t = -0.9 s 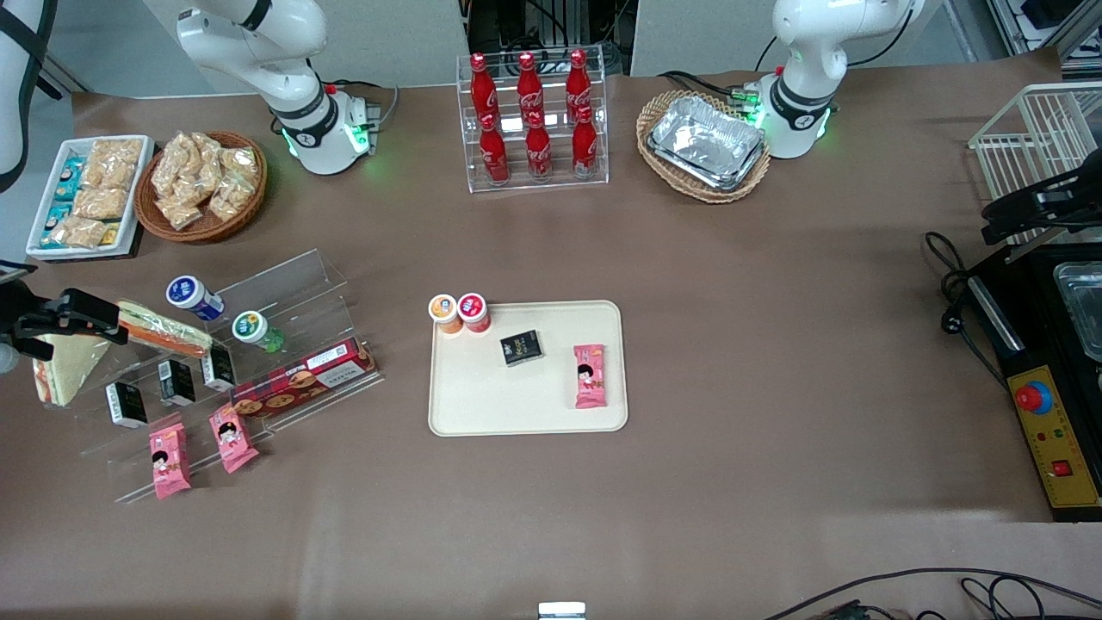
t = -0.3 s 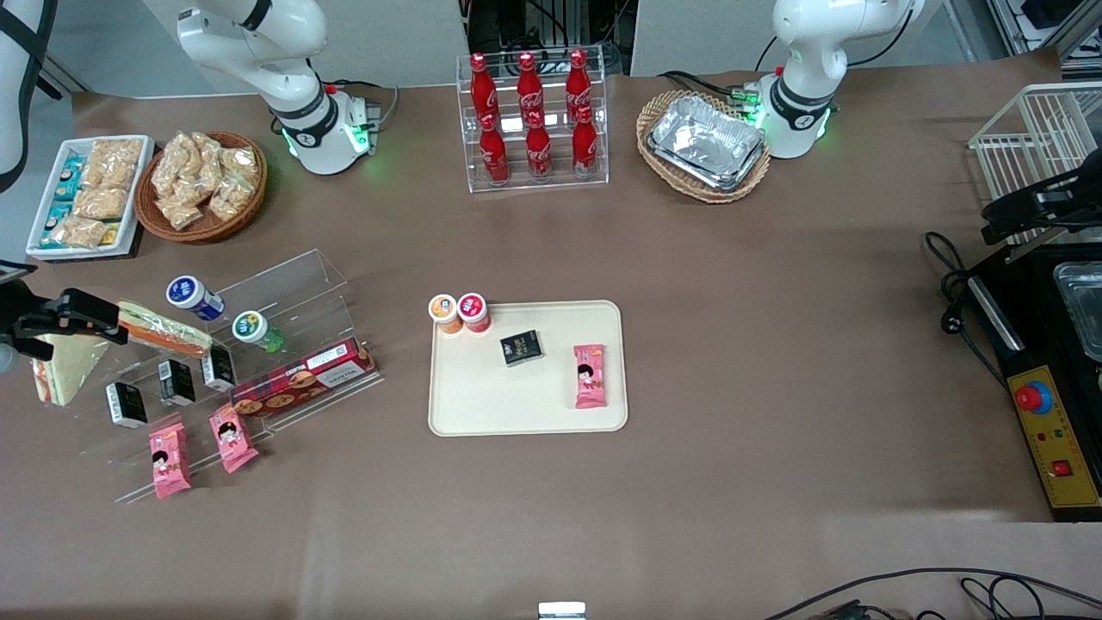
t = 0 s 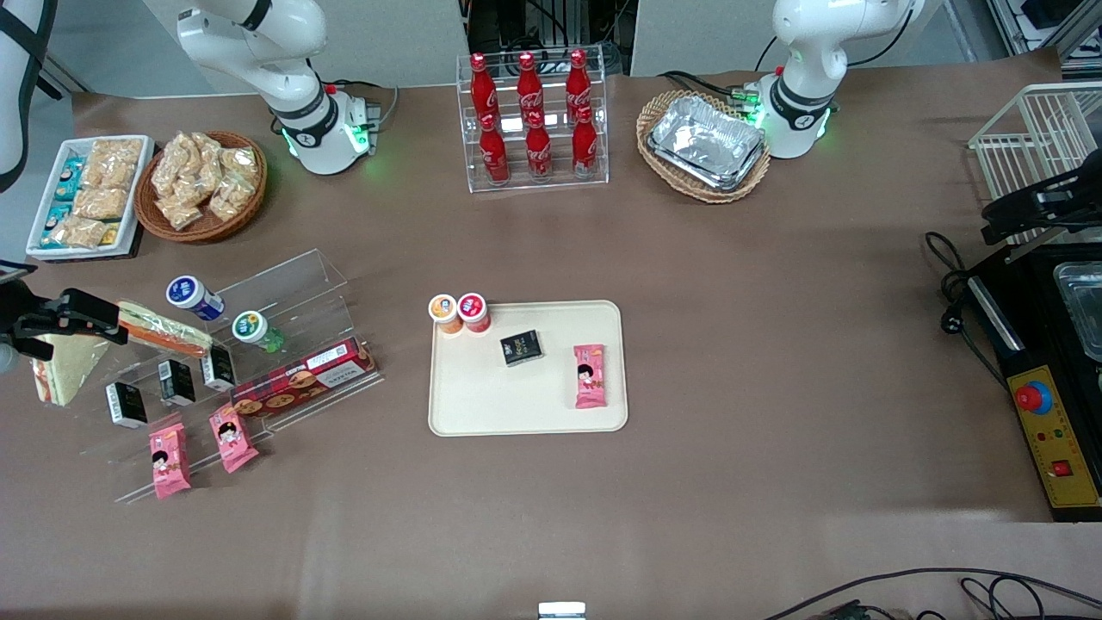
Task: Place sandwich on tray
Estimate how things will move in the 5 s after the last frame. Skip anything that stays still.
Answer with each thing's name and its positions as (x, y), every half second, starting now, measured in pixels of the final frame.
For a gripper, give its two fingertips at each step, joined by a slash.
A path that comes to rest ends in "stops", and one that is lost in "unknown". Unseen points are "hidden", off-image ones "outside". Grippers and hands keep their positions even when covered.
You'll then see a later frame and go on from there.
wrapped triangular sandwich: (65, 360) (65, 360) (65, 360) (65, 360) (65, 360) (65, 360) (65, 360) (63, 363) (53, 377) (47, 400) (164, 401)
gripper: (57, 353)/(125, 339) (30, 349)/(98, 338) outside/(30, 330) outside outside/(16, 328) (13, 327)/(53, 340) (41, 336)/(77, 349) (61, 342)/(79, 349) (40, 367)/(55, 371) (37, 375)/(58, 376) (150, 382)/(174, 376)

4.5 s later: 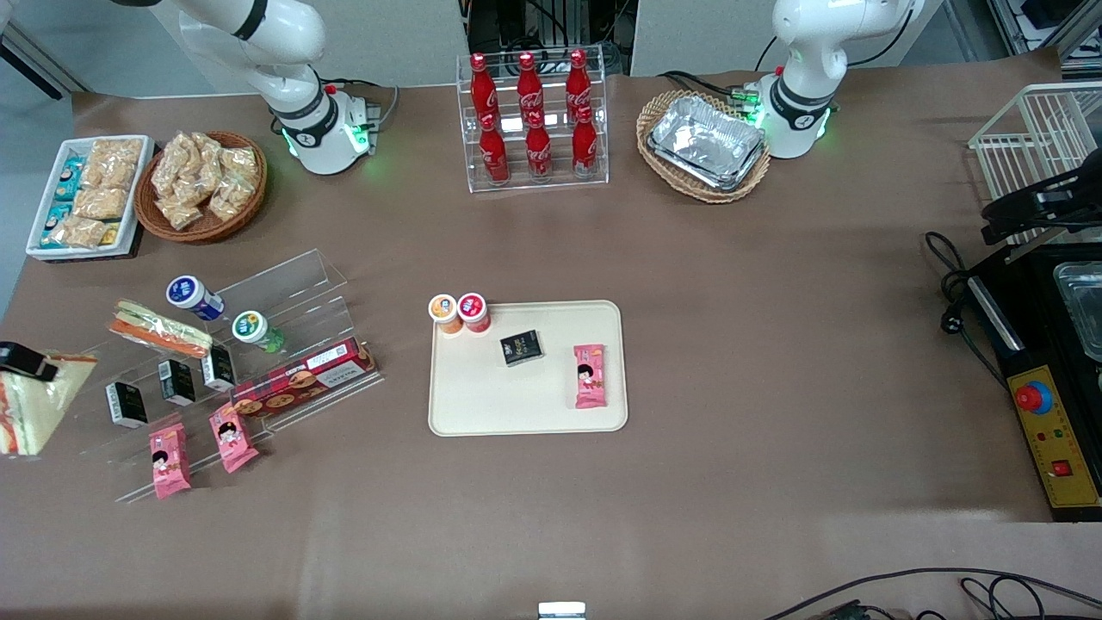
wrapped triangular sandwich: (38, 400) (155, 401) (272, 402) (387, 403) (432, 397) (477, 392) (500, 389) stops
gripper: (33, 374)/(54, 376) (139, 383)/(163, 377) (260, 365)/(283, 351) (346, 390)/(360, 370) (432, 400)/(438, 381) (471, 401)/(473, 383) (485, 395)/(485, 376) (483, 408)/(489, 366) (418, 429)/(441, 379) (301, 414)/(353, 375) (186, 401)/(251, 370)

